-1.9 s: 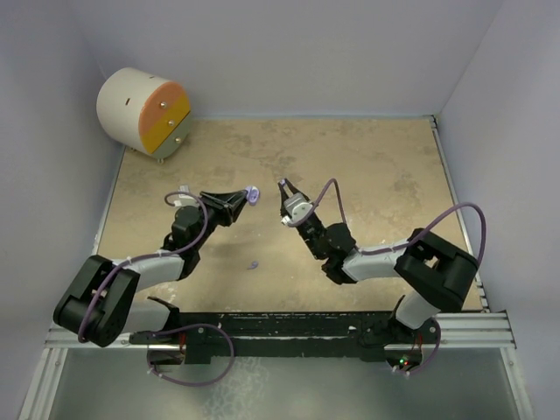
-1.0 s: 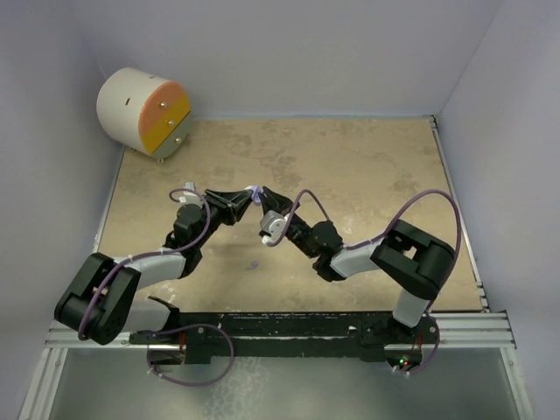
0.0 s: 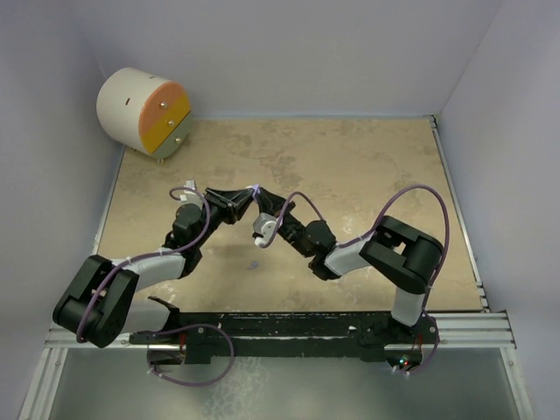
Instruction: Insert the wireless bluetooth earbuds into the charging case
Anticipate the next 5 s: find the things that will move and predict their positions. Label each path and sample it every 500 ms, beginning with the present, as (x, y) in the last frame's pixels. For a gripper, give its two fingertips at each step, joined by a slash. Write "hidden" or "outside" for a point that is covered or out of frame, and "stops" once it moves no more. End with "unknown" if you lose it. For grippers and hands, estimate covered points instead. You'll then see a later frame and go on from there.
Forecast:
purple charging case: (255, 192) (255, 192) (256, 192) (257, 191) (257, 190) (257, 189) (257, 187) (257, 187) (244, 183) (233, 196) (232, 202)
robot's left gripper: (253, 193)/(253, 190) (253, 193)/(252, 190) (253, 192)/(253, 188) (253, 192)/(253, 188) (253, 190)/(253, 187) (253, 190)/(253, 187) (253, 188)/(253, 185) (253, 186)/(252, 182) (238, 183)/(238, 180) (227, 197)/(228, 194) (226, 200)/(227, 197)
robot's right gripper: (256, 192)/(258, 189) (257, 191)/(259, 188) (258, 190)/(260, 187) (258, 190)/(260, 188) (258, 190)/(260, 187) (257, 191)/(260, 187) (254, 193)/(261, 185) (253, 189)/(269, 172) (255, 224)/(265, 213) (242, 272)/(253, 264) (241, 268)/(253, 262)

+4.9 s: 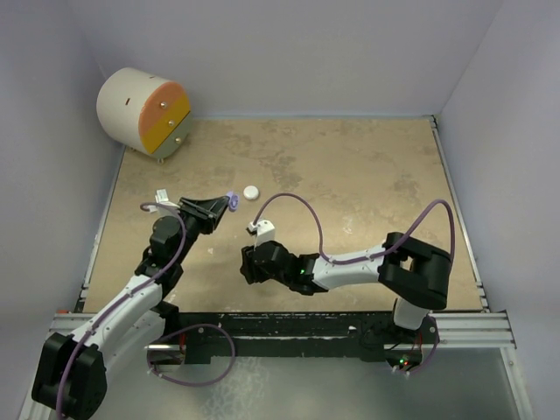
robot's right gripper: (241, 269)/(253, 263) (246, 266)/(258, 262) (245, 264)/(257, 262) (245, 262)/(256, 260) (246, 260)/(256, 258) (246, 261)/(255, 259) (247, 262)/(255, 260) (248, 264)/(255, 262) (251, 263)/(255, 263) (263, 255)/(267, 254) (293, 189)/(297, 188)

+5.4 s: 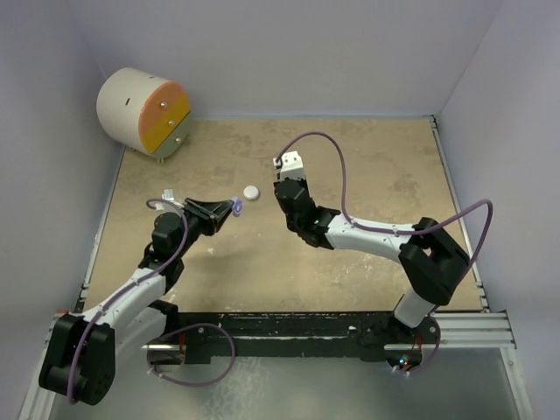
purple charging case: (236, 207) (244, 200) (251, 194) (253, 191) (254, 188) (246, 185) (238, 187) (231, 192) (233, 196) stops
purple earbud: hidden hidden hidden (284, 162) (279, 164) (272, 173) hidden hidden hidden hidden hidden
robot's left gripper: (231, 205)/(232, 202) (239, 206)/(239, 203) (244, 194)/(244, 190) (248, 190)/(247, 187) (249, 188)/(248, 184) (248, 187)/(248, 183) (226, 183)/(225, 180) (226, 192)/(226, 188) (230, 197)/(231, 194) stops
robot's right gripper: (290, 181)/(294, 180) (288, 168)/(292, 167) (284, 163)/(287, 161) (282, 163)/(286, 161) (276, 163)/(279, 160) (269, 167)/(272, 164) (263, 186)/(265, 183) (270, 213)/(272, 210) (269, 215)/(271, 212) (267, 220)/(269, 217) (264, 226)/(271, 215)

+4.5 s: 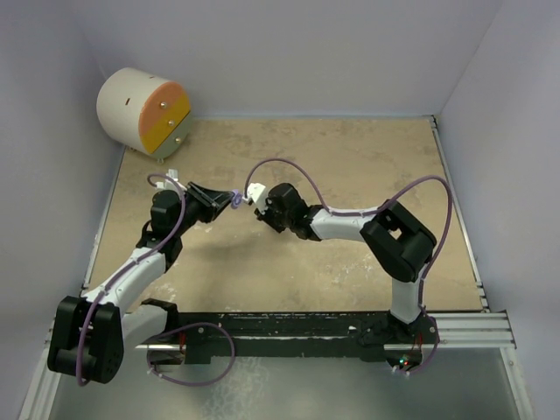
robot's right gripper: (267, 220)/(269, 217) (264, 226)/(271, 215) (263, 213)/(273, 206) (261, 224)/(273, 219) (265, 225)/(278, 222) (263, 224)/(275, 221) stops

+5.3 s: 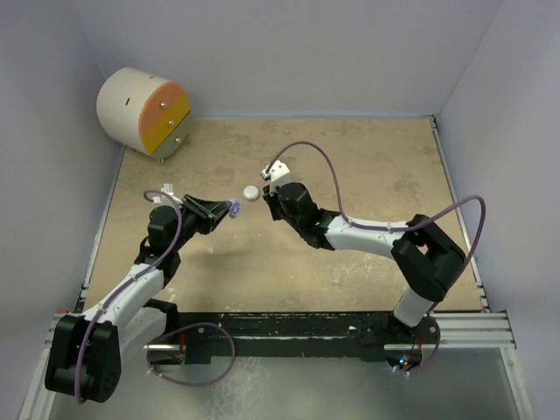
purple earbud: hidden hidden hidden (300, 262) hidden hidden hidden hidden hidden hidden (287, 261)
robot's left gripper: (229, 206)/(229, 203) (234, 205)/(234, 202) (238, 201)/(238, 197) (234, 198)/(234, 195) (233, 199)/(234, 196) (234, 201)/(234, 198) (234, 202)/(235, 198) stops
robot's right gripper: (268, 198)/(270, 196) (273, 177)/(275, 175) (268, 175)/(268, 175) (265, 200)/(271, 195) (263, 250)/(277, 248) (273, 285)/(292, 285) (280, 280)/(302, 285) (289, 255)/(310, 262) (273, 252)/(294, 258) (258, 245)/(279, 249) (274, 240)/(297, 242)

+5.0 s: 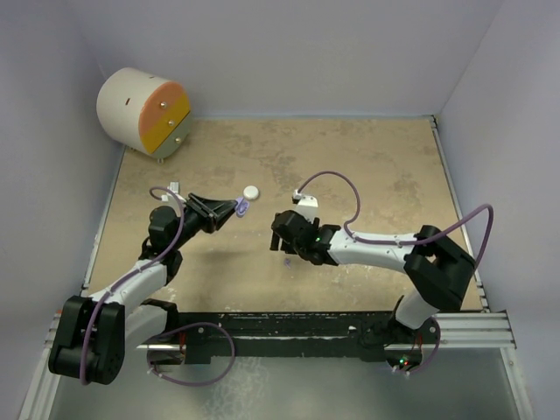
purple charging case: (242, 207) (242, 207) (242, 209) (241, 210) (241, 210) (241, 210) (240, 210) (237, 203) (232, 189) (233, 181) (242, 180)
robot's left gripper: (235, 205)/(236, 202) (235, 206)/(236, 203) (235, 208)/(236, 205) (236, 209)/(236, 206) (235, 209)/(236, 206) (235, 210)/(235, 207) (234, 210)/(235, 206) (232, 203)/(232, 200) (226, 186)/(225, 183) (226, 183)/(225, 180) (240, 182)/(239, 179)
robot's right gripper: (274, 240)/(297, 242) (274, 262)/(295, 261) (275, 261)/(290, 260) (279, 261)/(290, 260) (281, 259)/(288, 259) (284, 259)/(287, 259) (282, 251)/(285, 250) (285, 173)/(289, 173) (278, 159)/(280, 158) (270, 160)/(272, 159) (264, 159)/(266, 158)

